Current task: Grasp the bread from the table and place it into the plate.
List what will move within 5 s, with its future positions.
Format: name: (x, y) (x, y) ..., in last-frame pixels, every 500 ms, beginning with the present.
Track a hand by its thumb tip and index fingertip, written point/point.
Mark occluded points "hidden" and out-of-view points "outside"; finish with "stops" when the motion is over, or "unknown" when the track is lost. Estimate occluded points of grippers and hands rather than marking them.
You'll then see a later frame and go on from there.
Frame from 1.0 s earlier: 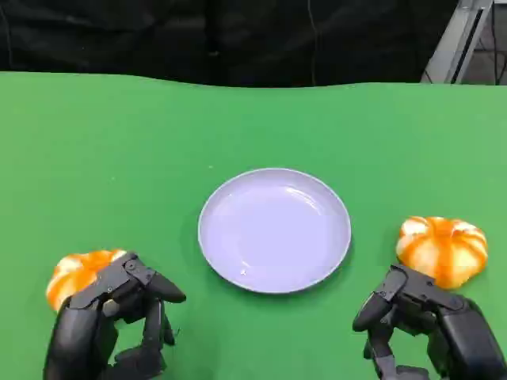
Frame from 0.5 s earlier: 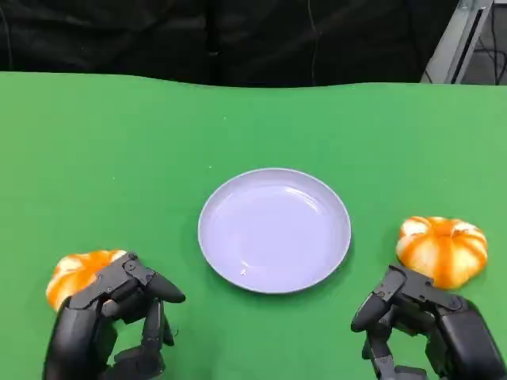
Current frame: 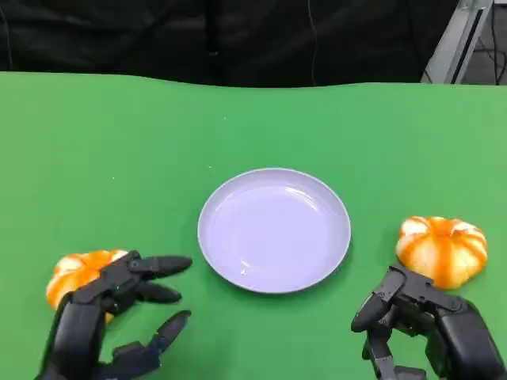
orange-striped bread roll: (94, 287) (94, 287) (94, 287) (107, 273) (122, 255) (154, 233) (210, 205) (258, 196) (276, 211) (272, 232) (272, 242)
left robot hand: (189, 313)/(191, 261) (149, 321)/(147, 223) (124, 321)/(126, 237) (130, 304)/(133, 237) (145, 282)/(148, 234) (173, 260)/(178, 222) (223, 239)/(230, 197) (269, 229)/(279, 187) (286, 244)/(301, 197) (274, 259)/(287, 203) (243, 265)/(277, 190)
right robot hand: (365, 356)/(353, 328) (363, 357)/(350, 329) (360, 353)/(348, 325) (360, 353)/(347, 325) (360, 353)/(347, 326) (358, 354)/(346, 327) (355, 355)/(343, 328) stops

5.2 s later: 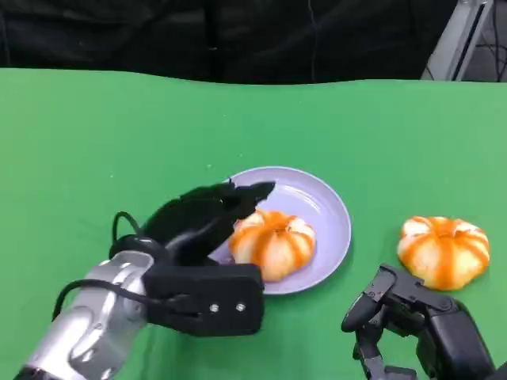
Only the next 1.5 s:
left robot hand: (230, 267)/(274, 184) (208, 289)/(242, 220) (186, 311)/(209, 256) (164, 332)/(177, 292)

